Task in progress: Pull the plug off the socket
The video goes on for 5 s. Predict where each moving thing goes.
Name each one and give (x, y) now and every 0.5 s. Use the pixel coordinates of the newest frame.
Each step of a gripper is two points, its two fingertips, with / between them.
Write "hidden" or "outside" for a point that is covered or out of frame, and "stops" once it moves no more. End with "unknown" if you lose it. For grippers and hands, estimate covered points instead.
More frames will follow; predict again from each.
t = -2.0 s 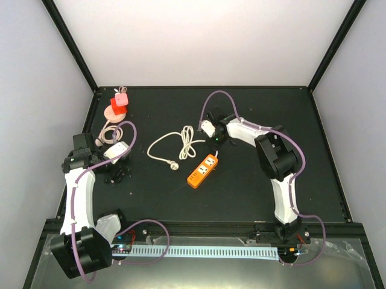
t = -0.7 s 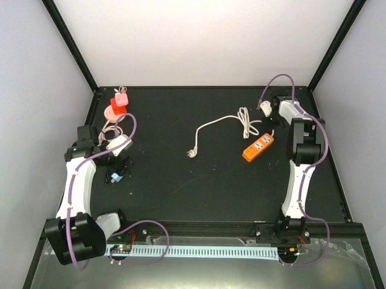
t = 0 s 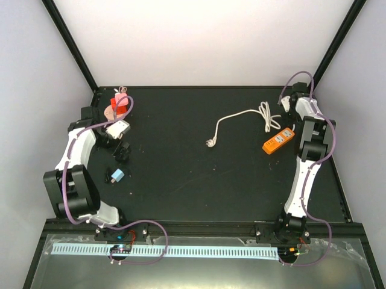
red cube adapter: (118, 107) (118, 107) (118, 107) (118, 107) (119, 106) (122, 106) (128, 107) (148, 112) (170, 123) (184, 137) (190, 149)
pink square plug: (121, 99) (121, 99) (121, 99) (121, 99) (121, 99) (124, 99) (129, 99) (148, 105) (170, 116) (186, 131) (192, 143)
white charger with pink cable: (119, 93) (119, 93) (119, 93) (119, 93) (118, 94) (116, 98) (115, 105) (134, 111) (156, 119) (172, 130) (179, 140)
robot's left gripper: (115, 141)/(130, 152) (109, 135)/(124, 144) (107, 130)/(122, 138) (110, 138)/(119, 143) (115, 141)/(118, 143) (133, 142)/(133, 143) (154, 144)/(155, 145) (172, 153)/(173, 154) (185, 171)/(185, 172) (184, 192)/(184, 192) (186, 208)/(186, 208)
robot's right gripper: (291, 122)/(294, 121) (291, 123)/(306, 116) (284, 118)/(302, 110) (271, 112)/(289, 106) (257, 100)/(272, 95) (244, 91)/(257, 85) (237, 86)/(247, 80) (238, 81)/(241, 74) (235, 86)/(236, 78) (231, 94)/(235, 85) (228, 104)/(236, 97)

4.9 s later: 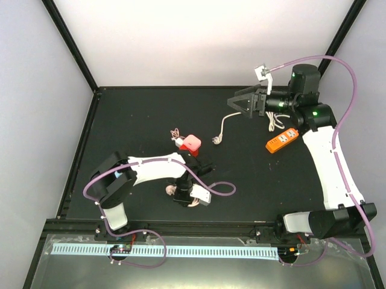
red cube adapter: (189, 149) (194, 153) (194, 155) stops
white charger with pink cable: (178, 140) (183, 144) (183, 144) (183, 146) (183, 146) (183, 146) (183, 146) (183, 146) (183, 146) hidden (182, 152)
robot's left gripper: (185, 206)/(185, 206) (192, 208)/(191, 214) (194, 170)/(194, 188) (177, 149)/(182, 160) (179, 146)/(184, 156) (179, 145)/(184, 155) (176, 139)/(184, 156) (186, 136)/(187, 155) (191, 138)/(190, 154) (193, 140)/(192, 150) (194, 143)/(193, 148)
robot's right gripper: (229, 101)/(236, 95) (227, 115)/(237, 110) (223, 125)/(234, 124) (210, 133)/(219, 134) (198, 141)/(206, 144) (197, 143)/(203, 145) (194, 143)/(199, 144) (193, 144)/(198, 145) (193, 144)/(197, 145) (195, 145)/(199, 146) (204, 140)/(208, 140)

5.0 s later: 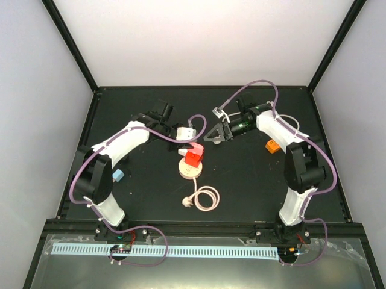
round pale pink socket: (190, 169) (194, 171) (195, 174) (195, 175) (195, 175) (195, 175) (195, 175) (194, 176) (192, 175) stops
pink square plug: (195, 149) (195, 152) (195, 155) (195, 155) (195, 155) (195, 155) (195, 155) (194, 156) (193, 156) (191, 155) (189, 154)
white charger with pink cable: (182, 152) (180, 157) (181, 161) (181, 161) (181, 161) (181, 161) (181, 161) (180, 162) (178, 162) stops
robot's left gripper: (194, 143)/(193, 148) (192, 148)/(192, 151) (192, 152)/(192, 155) (192, 152)/(192, 155) (192, 152)/(192, 155) (192, 152)/(192, 155) (193, 152)/(193, 155) (192, 152)/(192, 155) (190, 153)/(190, 156) (187, 151)/(188, 154) (185, 150)/(186, 153)
robot's right gripper: (205, 139)/(208, 140) (208, 144)/(212, 143) (206, 158)/(211, 151) (202, 166)/(206, 151) (197, 169)/(200, 152) (196, 169)/(199, 154) (196, 168)/(198, 155) (196, 169)/(197, 156) (194, 169)/(195, 156) stops

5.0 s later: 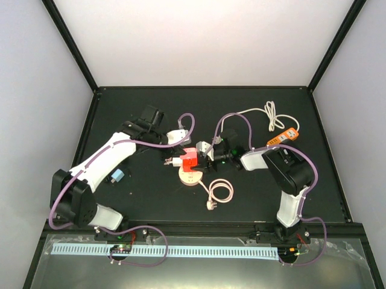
pink square plug: (189, 154) (188, 152) (189, 148) (190, 145) (191, 147) (194, 156) (195, 160) (193, 155) (192, 151) (184, 146) (154, 135)
robot's left gripper: (185, 150)/(186, 153) (183, 148)/(184, 151) (174, 137)/(175, 141) (179, 137)/(180, 141) (184, 145)/(185, 150) (186, 152)/(187, 156) (187, 158)/(187, 162) (183, 150)/(183, 154) (184, 148)/(184, 152) (179, 147)/(180, 151) (147, 131)/(149, 133)
robot's right gripper: (191, 169)/(192, 155) (191, 166)/(193, 151) (191, 153)/(193, 142) (190, 152)/(190, 147) (189, 150)/(189, 147) (190, 155)/(189, 152) (190, 156)/(188, 150) (190, 159)/(188, 155) (191, 165)/(189, 161) (191, 167)/(186, 158) (196, 169)/(191, 154)

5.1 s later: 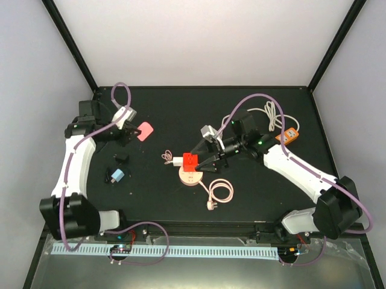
pink square plug: (145, 131) (127, 134) (124, 135) (123, 139) (123, 139) (123, 139) (123, 139) hidden (123, 139) stops
robot's left gripper: (138, 130)/(140, 132) (121, 132)/(123, 132) (118, 135)/(121, 135) (112, 140)/(121, 140) (123, 125)/(135, 135) (137, 123)/(147, 136) (163, 140)/(168, 159) (175, 148)/(177, 167) (176, 156)/(176, 170) (178, 160)/(178, 170) (177, 163)/(177, 168)
robot's right gripper: (196, 169)/(192, 153) (195, 164)/(197, 144) (200, 159)/(203, 141) (200, 163)/(202, 145) (200, 165)/(202, 145) (196, 167)/(197, 147) (192, 172)/(192, 153) (191, 171)/(191, 154) (191, 170)/(191, 157) stops

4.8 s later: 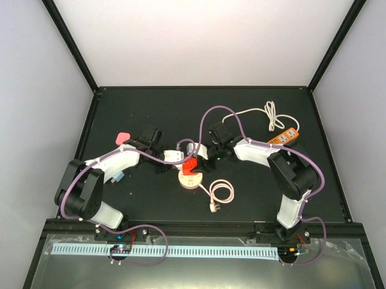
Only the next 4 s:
white charger with pink cable: (176, 165) (176, 165) (175, 165) (174, 165) (172, 165) (171, 165) (169, 164) (161, 163) (151, 153)
robot's left gripper: (177, 163)/(177, 168) (176, 163)/(176, 168) (175, 163)/(175, 168) (173, 163)/(173, 168) (171, 163)/(171, 168) (169, 162)/(169, 167) (167, 162)/(167, 167) (156, 162)/(157, 168) (149, 143)/(151, 148)

